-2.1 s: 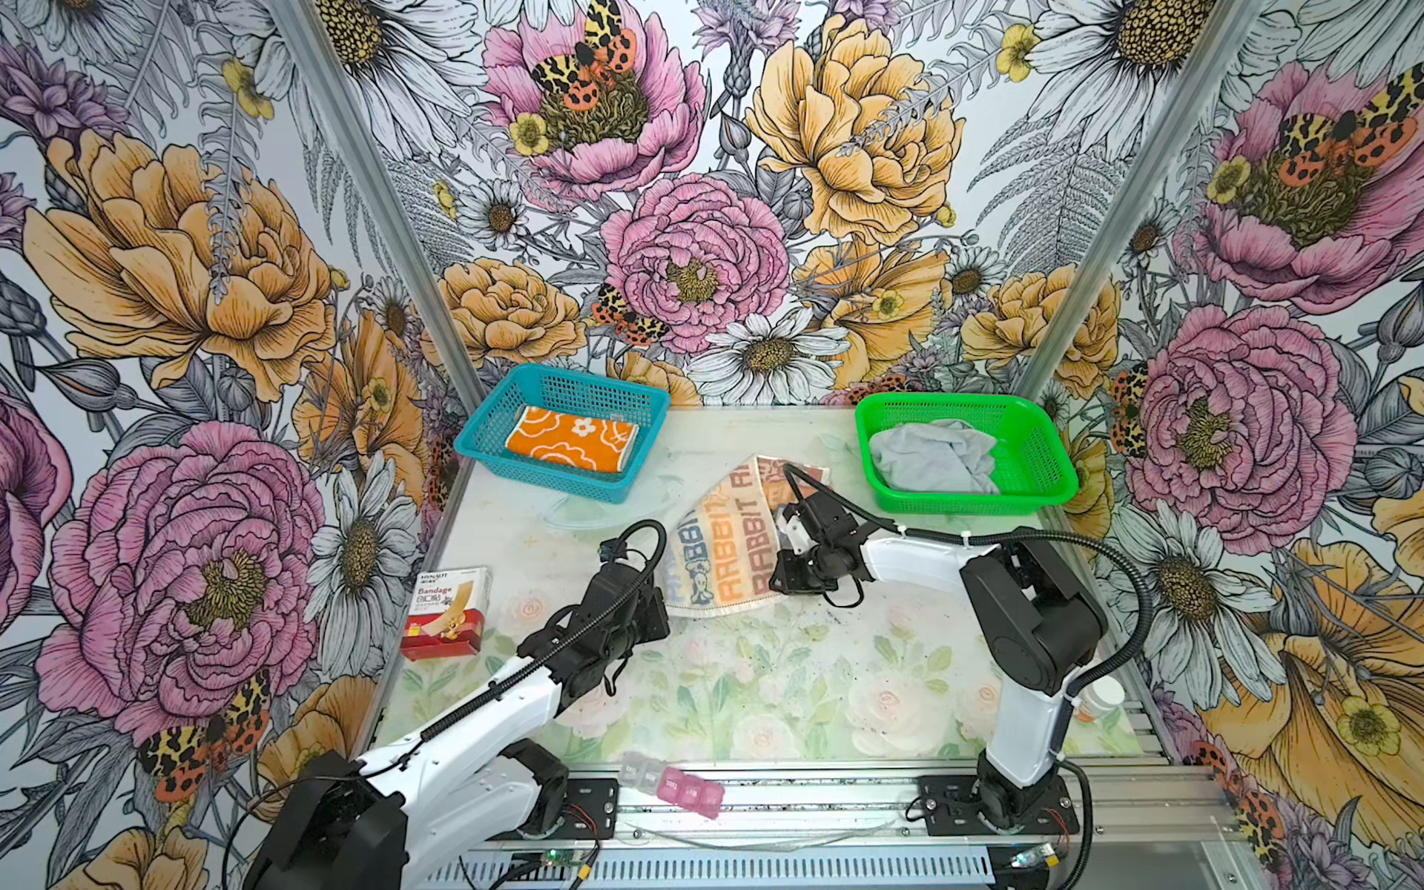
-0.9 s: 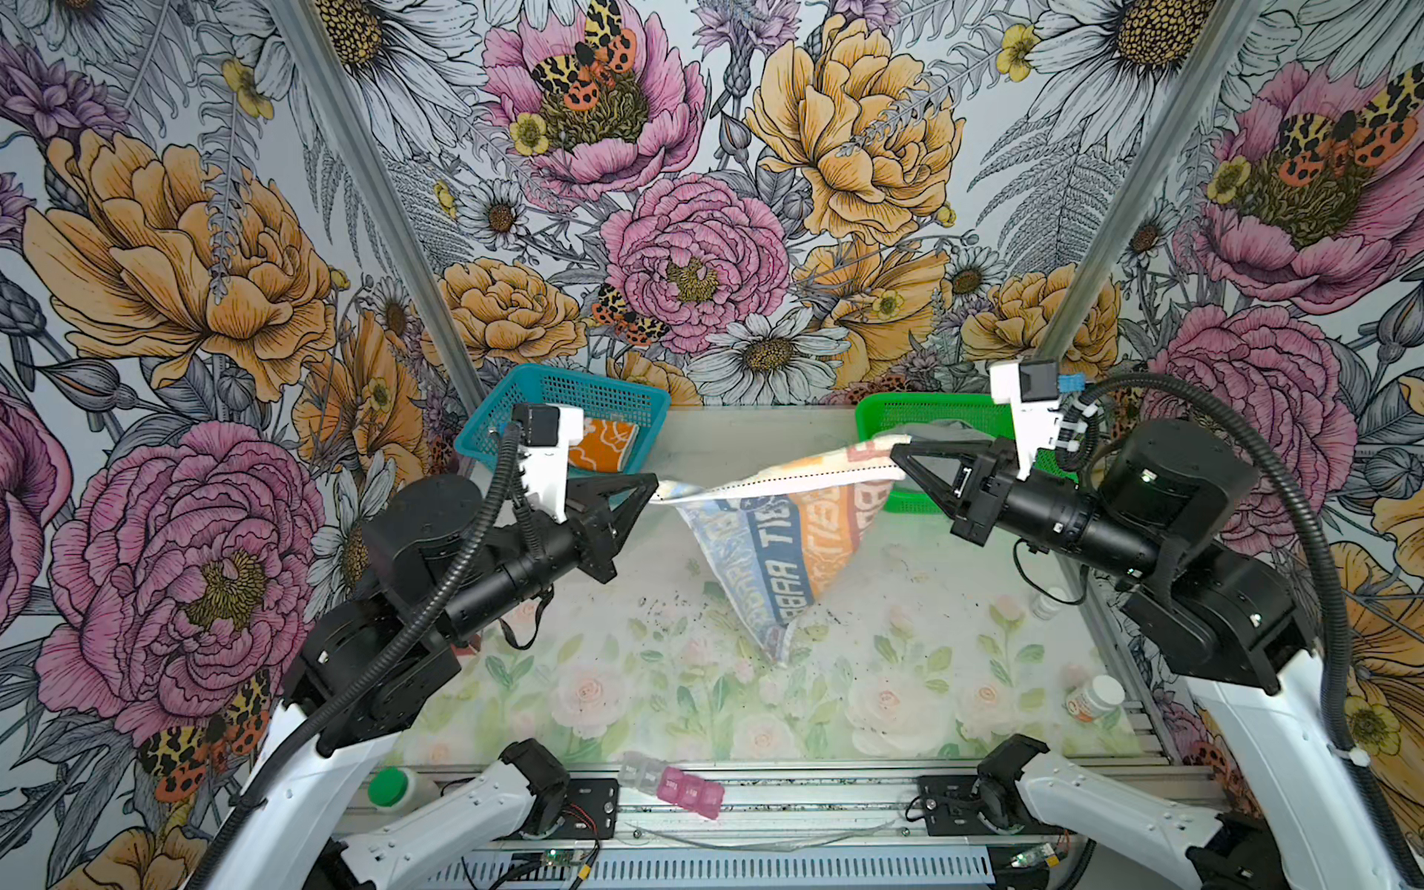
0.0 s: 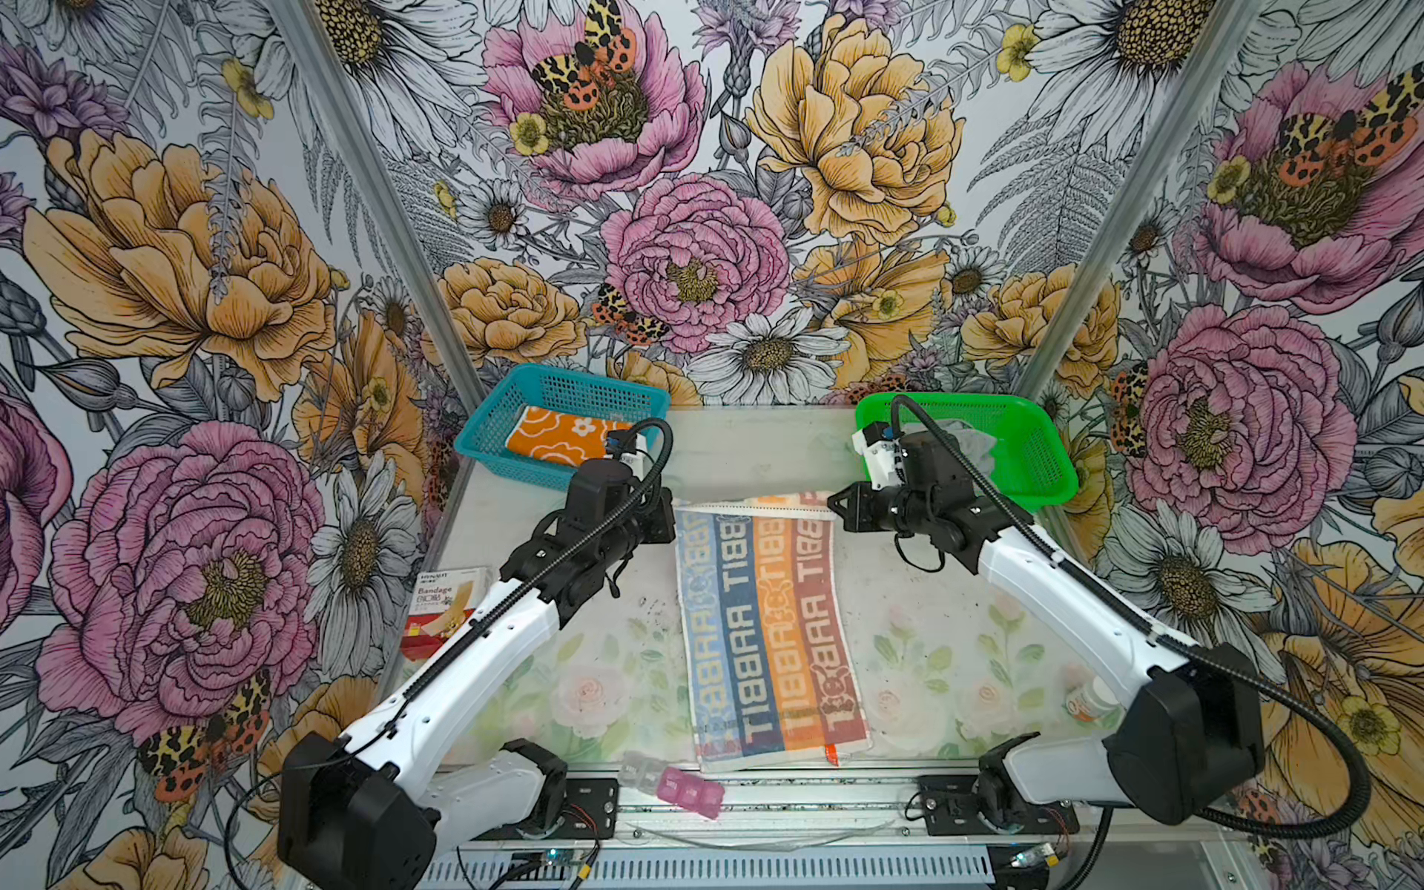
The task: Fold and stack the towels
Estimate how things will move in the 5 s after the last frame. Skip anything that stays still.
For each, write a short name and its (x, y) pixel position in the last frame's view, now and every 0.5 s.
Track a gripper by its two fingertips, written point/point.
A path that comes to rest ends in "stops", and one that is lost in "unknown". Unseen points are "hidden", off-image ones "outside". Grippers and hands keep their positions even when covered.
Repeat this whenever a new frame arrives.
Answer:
striped RABBIT towel: (768, 634) (770, 619) (761, 594) stops
left gripper: (674, 507)/(674, 516) (692, 476)/(694, 485) (703, 425)/(701, 449) (745, 469)/(739, 496) (755, 460)/(760, 482) (763, 442)/(777, 462) (763, 461)/(772, 486) (759, 505)/(752, 538) (696, 667)/(690, 699) (688, 692)/(681, 719) (696, 700)/(688, 725)
right gripper: (830, 498)/(830, 507) (810, 483)/(810, 489) (805, 429)/(814, 449) (783, 554)/(799, 578) (785, 621)/(805, 649) (776, 636)/(798, 663) (790, 635)/(813, 665) (821, 630)/(843, 665) (832, 703)/(850, 728) stops

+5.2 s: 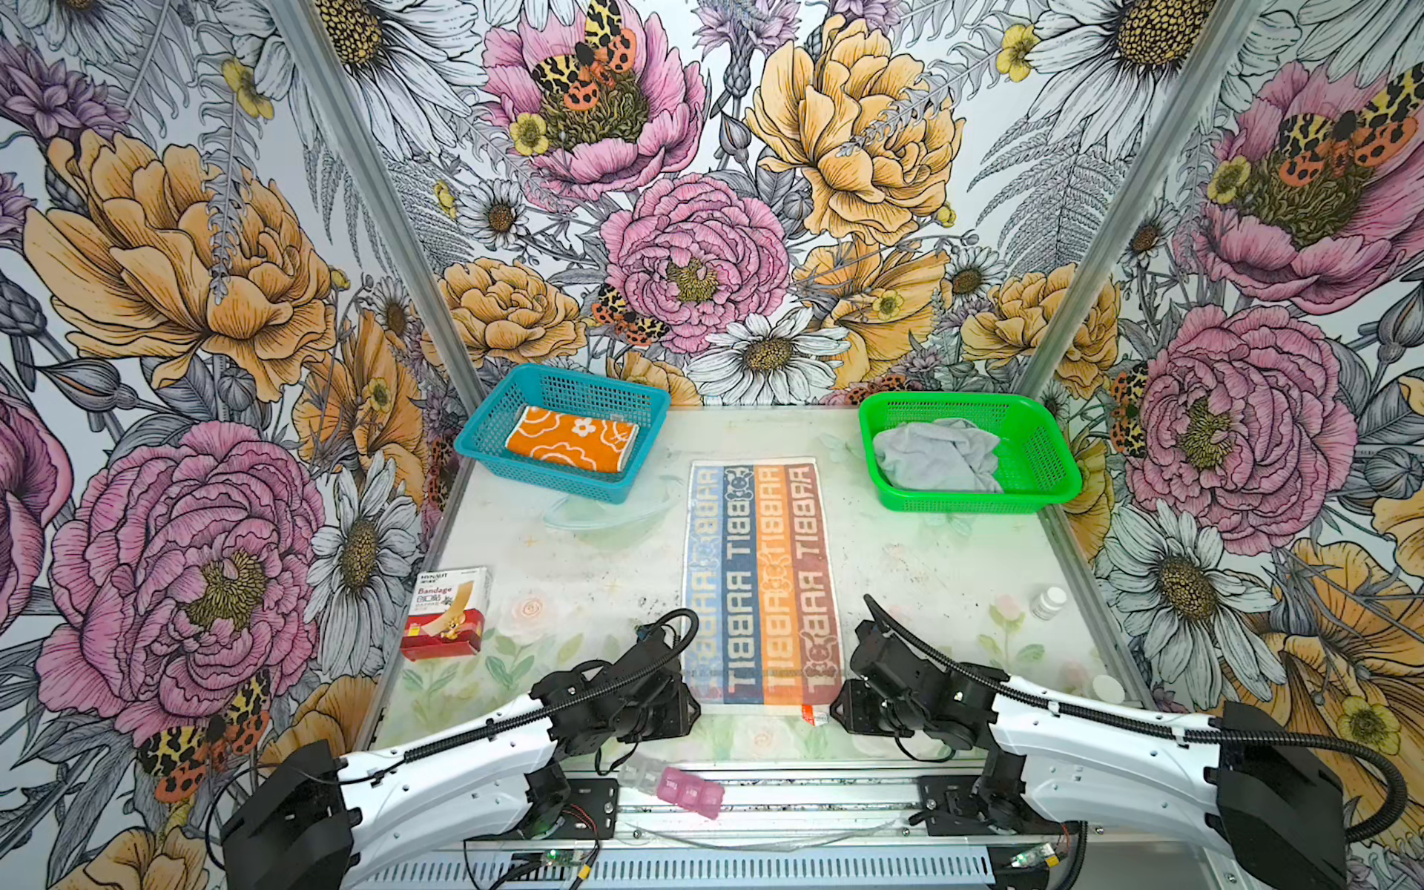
striped RABBIT towel: (759, 585) (759, 585) (757, 591) (756, 584) (754, 561) stops
left gripper: (699, 703)/(690, 728) (701, 704)/(695, 719) (697, 702)/(696, 711) (699, 666)/(699, 675) (704, 602)/(704, 611) (712, 515)/(712, 524) (708, 499)/(708, 508) (708, 505)/(708, 514) (716, 565)/(716, 574) (697, 556)/(697, 565) (699, 515)/(699, 524)
right gripper: (830, 705)/(843, 728) (835, 705)/(842, 722) (834, 704)/(837, 714) (827, 666)/(828, 675) (819, 596)/(819, 605) (821, 530)/(821, 538) (813, 511)/(813, 519) (818, 514)/(818, 523) (831, 556)/(831, 564) (826, 545)/(826, 554) (822, 515)/(822, 523)

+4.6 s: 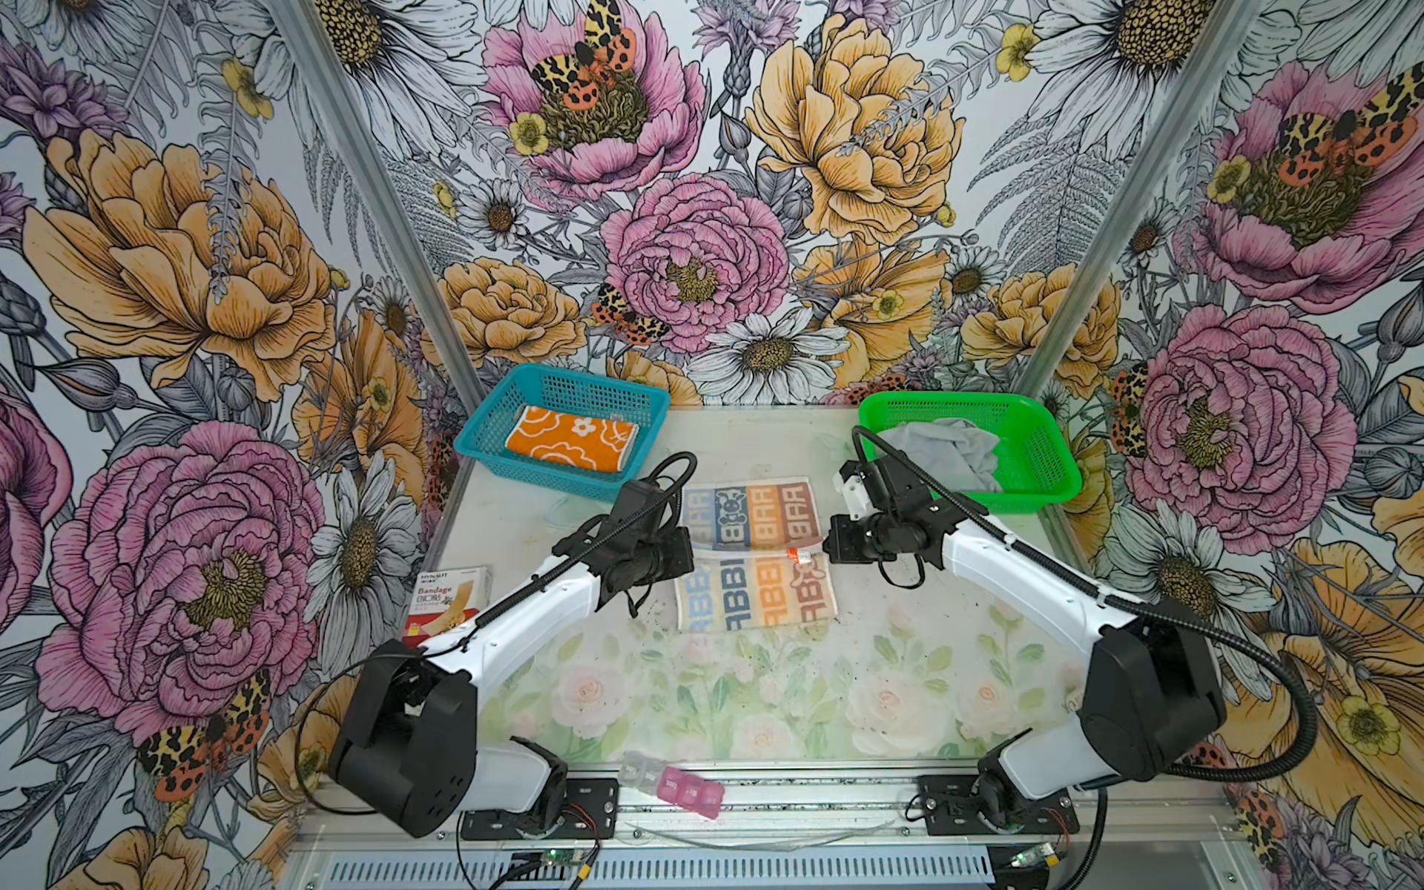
left gripper: (692, 550)/(692, 558) (701, 503)/(701, 512) (701, 504)/(701, 513) (701, 492)/(701, 501) (703, 495)/(702, 506) (707, 520)/(706, 537) (712, 546)/(710, 567) (712, 565)/(710, 588) (705, 575)/(704, 595) stops
right gripper: (823, 541)/(823, 550) (821, 505)/(821, 514) (814, 504)/(814, 513) (806, 492)/(806, 501) (798, 494)/(800, 504) (792, 517)/(797, 530) (785, 540)/(794, 556) (785, 558)/(796, 576) (794, 568)/(805, 585) (804, 579)/(815, 594) (810, 584)/(819, 598)

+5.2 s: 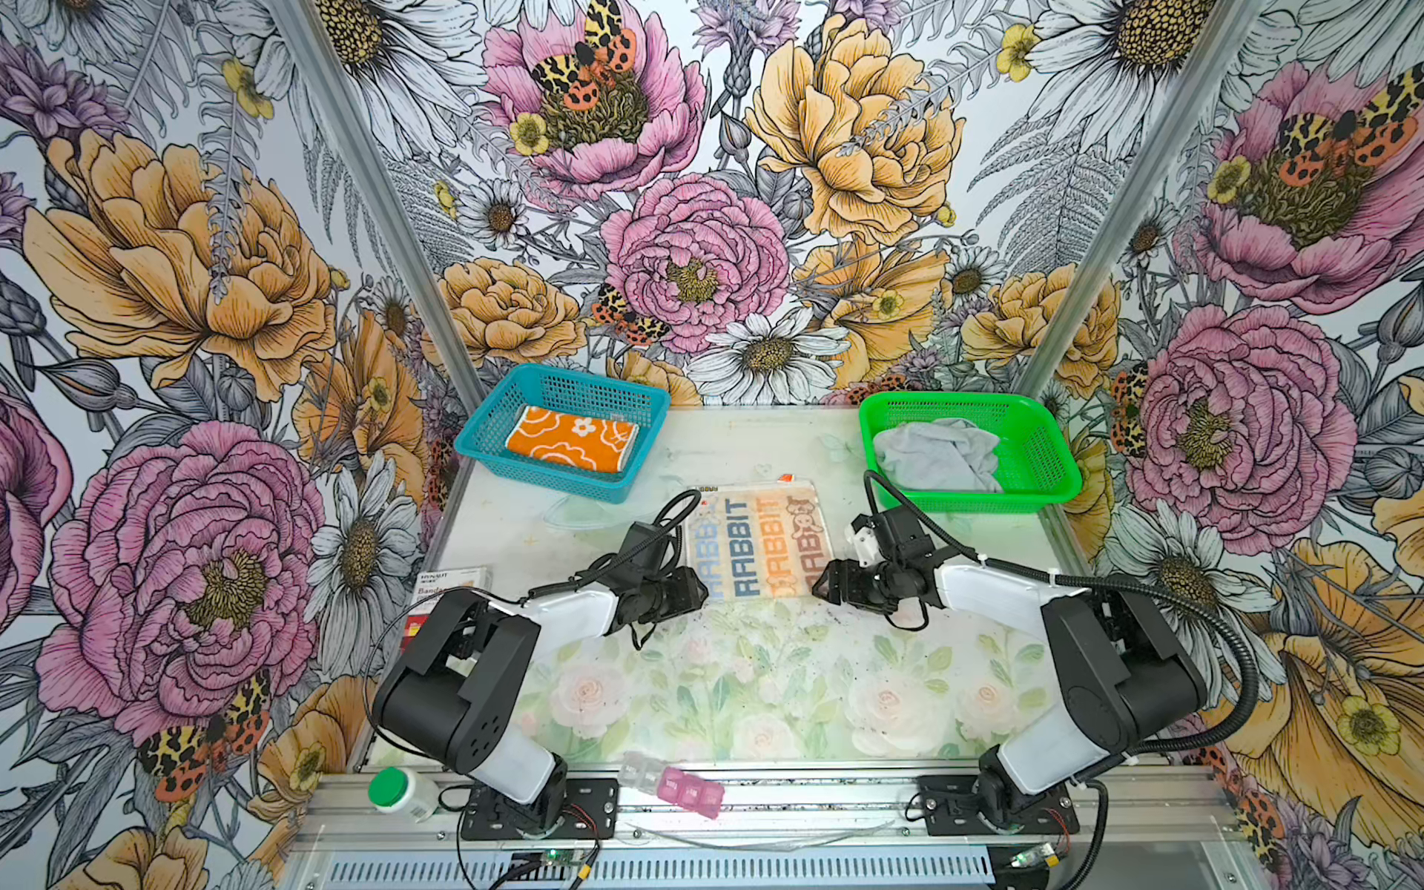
striped RABBIT towel: (754, 543) (754, 543) (756, 543) (764, 567) (772, 592) (770, 595) (768, 594) (768, 585) (770, 578) stops
left gripper: (705, 585)/(703, 601) (701, 594)/(701, 603) (701, 594)/(701, 603) (705, 621)/(705, 630) (709, 650)/(709, 659) (706, 640)/(706, 649) (703, 617)/(703, 626) (701, 573)/(701, 581) (708, 550)/(708, 559) (713, 537)/(709, 548) (718, 531)/(713, 550)
right gripper: (812, 585)/(821, 599) (817, 585)/(823, 594) (823, 585)/(827, 594) (835, 615)/(839, 624) (847, 648)/(851, 656) (844, 633)/(847, 642) (840, 610)/(842, 619) (835, 578)/(838, 587) (836, 555)/(838, 564) (831, 549)/(835, 558) (820, 533)/(833, 548)

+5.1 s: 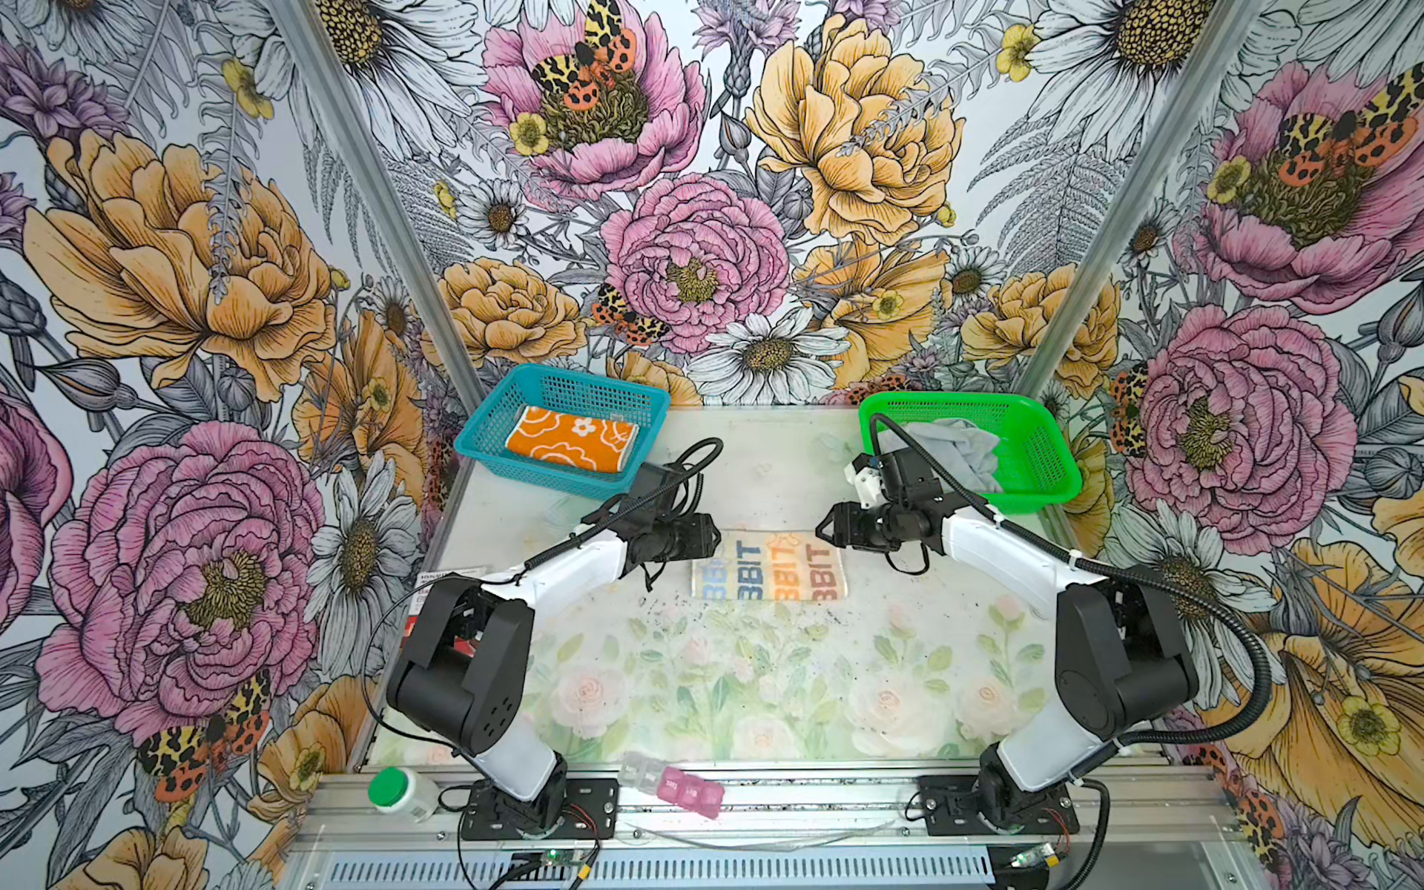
striped RABBIT towel: (768, 567) (768, 567) (768, 567) (768, 567) (767, 562) (764, 546) (741, 521) (702, 498) (677, 471) (656, 441) (640, 428)
left gripper: (719, 530)/(714, 552) (732, 558)/(725, 578) (723, 554)/(717, 574) (714, 550)/(709, 570) (724, 541)/(718, 557) (725, 515)/(715, 527) (716, 492)/(705, 498) (687, 468)/(676, 472) (666, 442)/(655, 446) (650, 414)/(639, 418) (619, 408)/(607, 413)
right gripper: (817, 527)/(832, 545) (783, 556)/(799, 570) (792, 555)/(807, 570) (801, 554)/(815, 570) (797, 551)/(812, 568) (778, 542)/(799, 562) (765, 523)/(797, 554) (756, 527)/(785, 560) stops

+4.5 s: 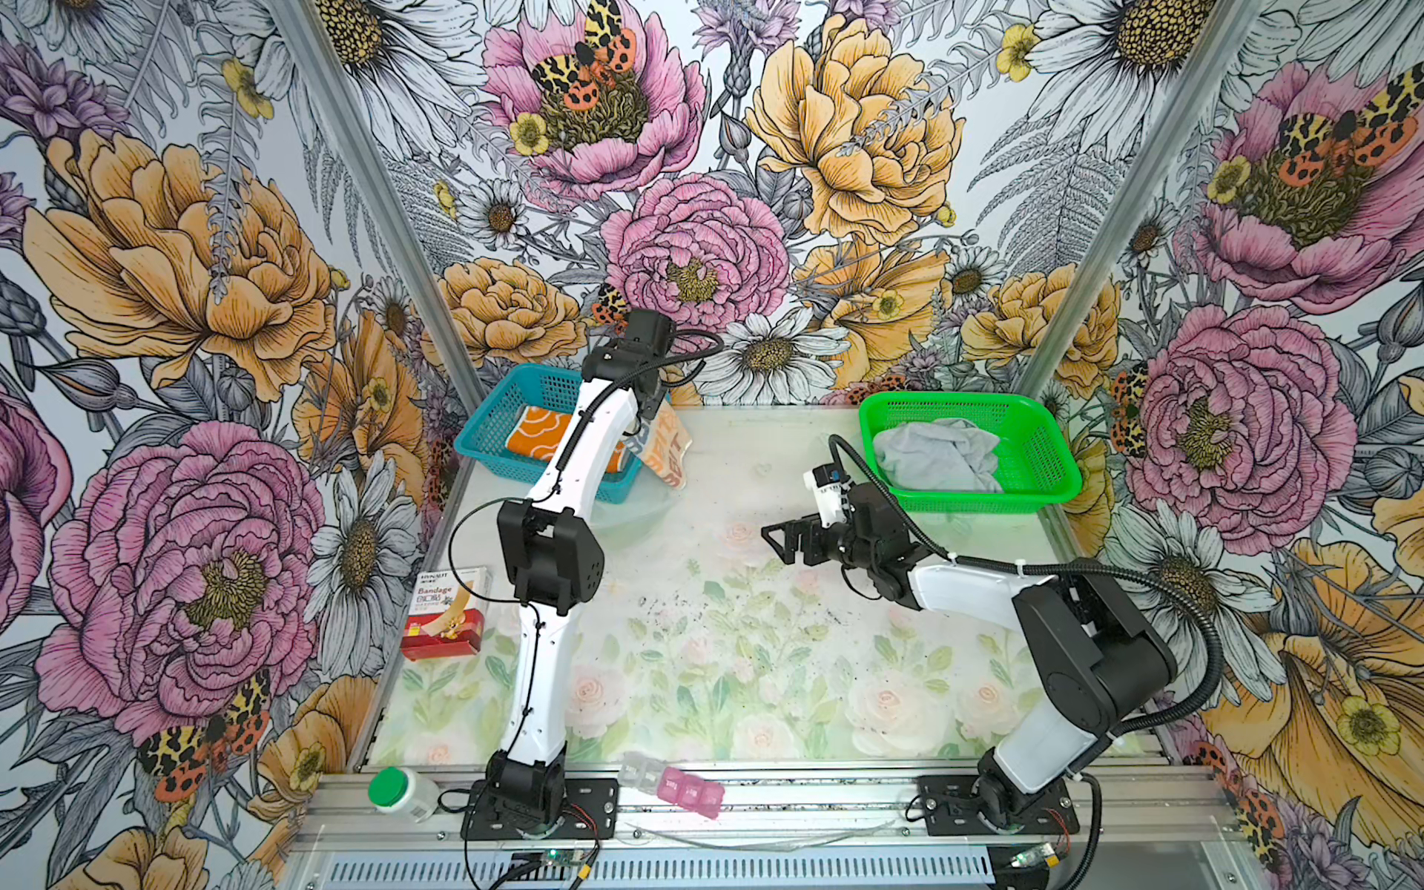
striped RABBIT towel: (656, 441) (640, 428) (623, 416) (627, 422) (608, 428) (586, 437) stops
left gripper: (650, 414)/(639, 418) (619, 408)/(607, 413) (587, 403)/(576, 407) (595, 415)/(584, 419) (579, 416)/(568, 422) (561, 415)/(548, 423) (567, 415)/(550, 425) (606, 431)/(585, 446) (676, 480)/(654, 513) (743, 523)/(699, 563) (773, 555)/(721, 591)
right gripper: (761, 530)/(788, 563) (758, 533)/(784, 564) (754, 536)/(781, 565) (752, 537)/(780, 567) (749, 538)/(778, 566) (744, 540)/(774, 566) (739, 544)/(769, 568) (741, 549)/(771, 573) (765, 531)/(793, 565) (828, 461)/(841, 498) (910, 421)/(909, 445)

